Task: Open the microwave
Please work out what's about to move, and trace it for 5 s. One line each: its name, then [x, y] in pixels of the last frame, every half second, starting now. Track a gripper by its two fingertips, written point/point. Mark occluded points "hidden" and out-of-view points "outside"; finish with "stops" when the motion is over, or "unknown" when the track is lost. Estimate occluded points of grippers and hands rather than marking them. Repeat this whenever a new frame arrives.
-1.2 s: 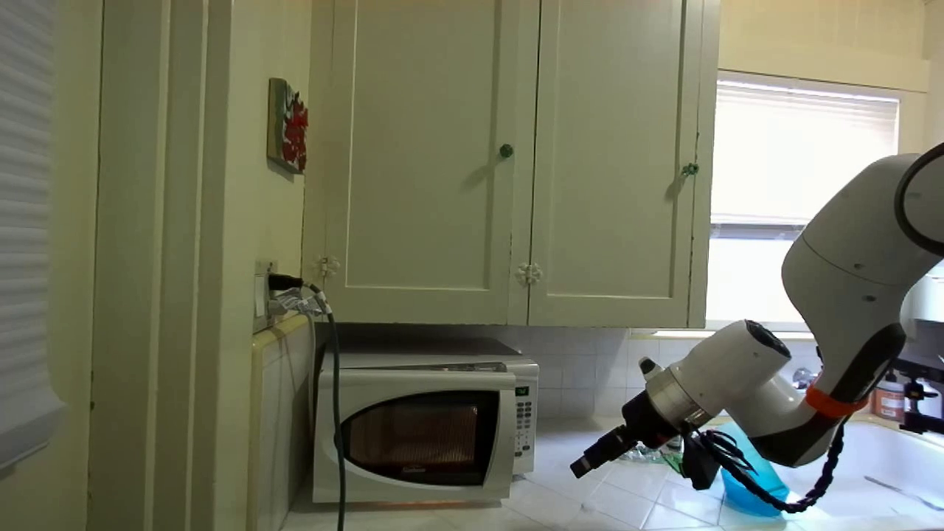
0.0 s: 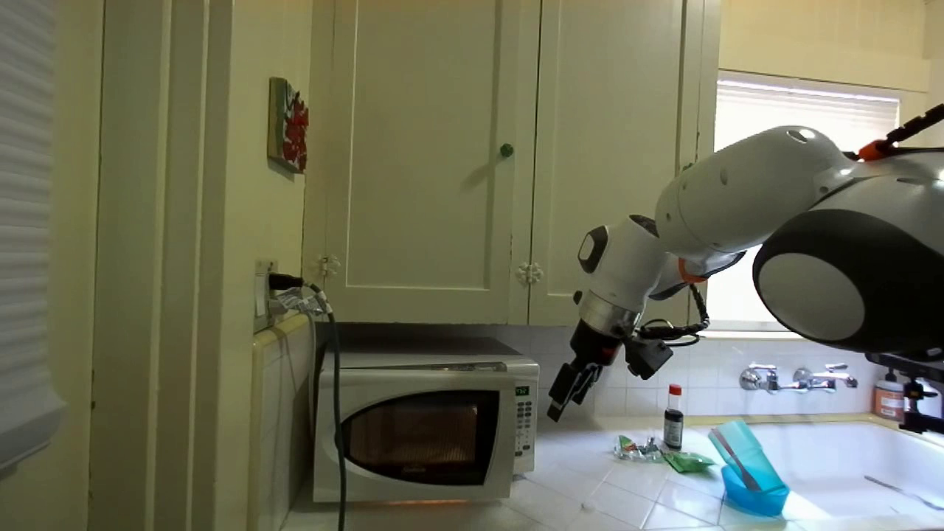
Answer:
white microwave door: [415, 437] [415, 437] [415, 437] [415, 437] [415, 438] [412, 446] [410, 452] [407, 455] [406, 456] [405, 457] [400, 463]
gripper: [576, 404]/[556, 420] [562, 400]/[542, 418] [540, 396]/[521, 417] [525, 377]/[508, 396] [512, 377]/[496, 396] [502, 388]/[491, 404] [472, 393]/[468, 402] [477, 349]/[465, 355] [524, 354]/[504, 364] [539, 389]/[519, 402] [511, 405]/[495, 412]

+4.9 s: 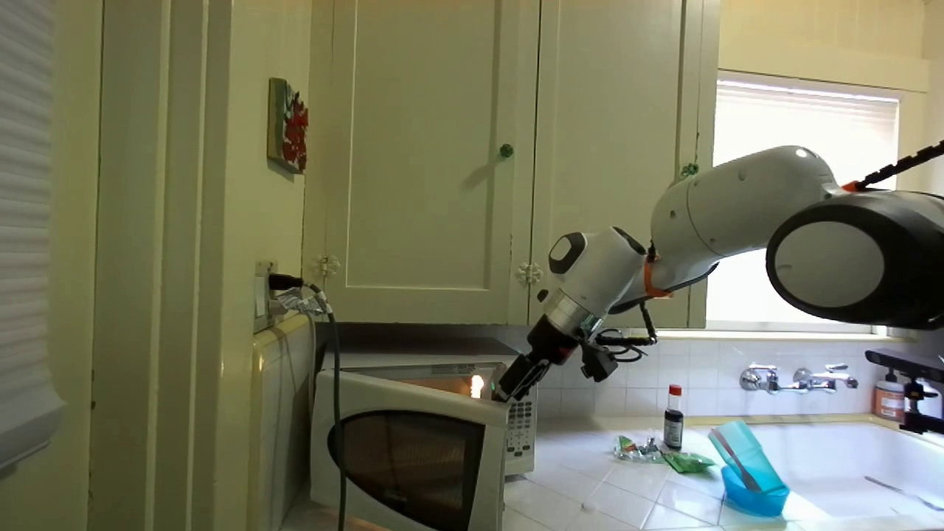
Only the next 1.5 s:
white microwave door: [403, 459] [390, 469] [382, 474] [376, 477]
gripper: [514, 400]/[496, 410] [494, 443]/[479, 448] [454, 463]/[442, 466] [468, 433]/[455, 434]

